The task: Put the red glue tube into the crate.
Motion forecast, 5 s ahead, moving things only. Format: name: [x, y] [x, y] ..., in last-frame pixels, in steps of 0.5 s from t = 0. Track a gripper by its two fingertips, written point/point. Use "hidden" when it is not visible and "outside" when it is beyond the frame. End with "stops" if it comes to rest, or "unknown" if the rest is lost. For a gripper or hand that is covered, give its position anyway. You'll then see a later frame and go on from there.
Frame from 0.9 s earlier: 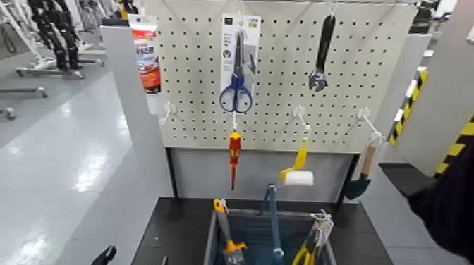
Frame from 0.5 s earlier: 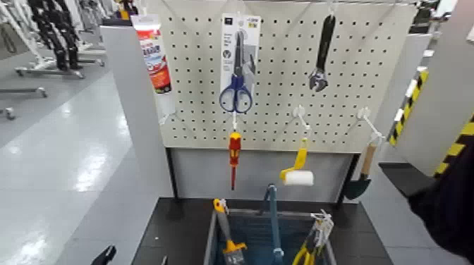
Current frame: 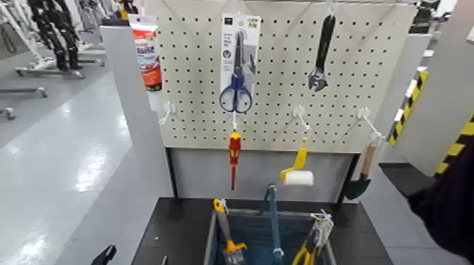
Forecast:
red and white glue tube: [149, 61] [153, 63] [151, 61] [150, 61] [151, 61] [152, 62] [152, 62] [151, 61] [152, 62] [154, 63] [160, 59]
robot's left gripper: [115, 250]/[167, 261] [113, 238]/[164, 249] [109, 206]/[159, 216] [108, 165]/[155, 177] [105, 130]/[148, 141] [106, 92]/[143, 103] [118, 76]/[145, 87] [136, 68]/[153, 79] [155, 65]/[166, 74] [166, 66]/[169, 67] [167, 65]/[168, 66]

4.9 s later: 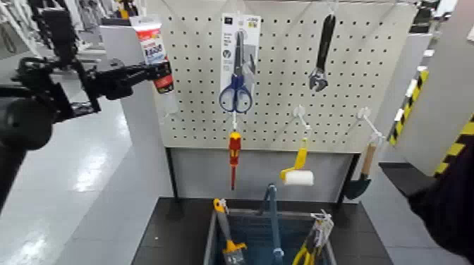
red and white glue tube: [157, 62] [174, 47] [192, 44] [214, 91] [237, 139] [248, 181] [240, 210] [234, 226] [230, 239] [227, 251] [228, 250]
robot's left gripper: [167, 66]/[168, 67] [171, 51]/[172, 51] [205, 31]/[207, 32] [255, 81]/[257, 81] [263, 140]/[264, 141] [256, 181]/[257, 182] [246, 209]/[248, 209] [240, 224]/[241, 225] [235, 224]/[241, 229] [225, 218]/[238, 229] [216, 198]/[235, 218]

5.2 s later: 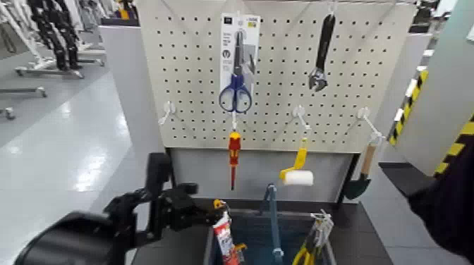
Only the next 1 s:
robot's left gripper: [196, 189]/[223, 211] [142, 206]/[185, 223] [117, 248]/[167, 257]

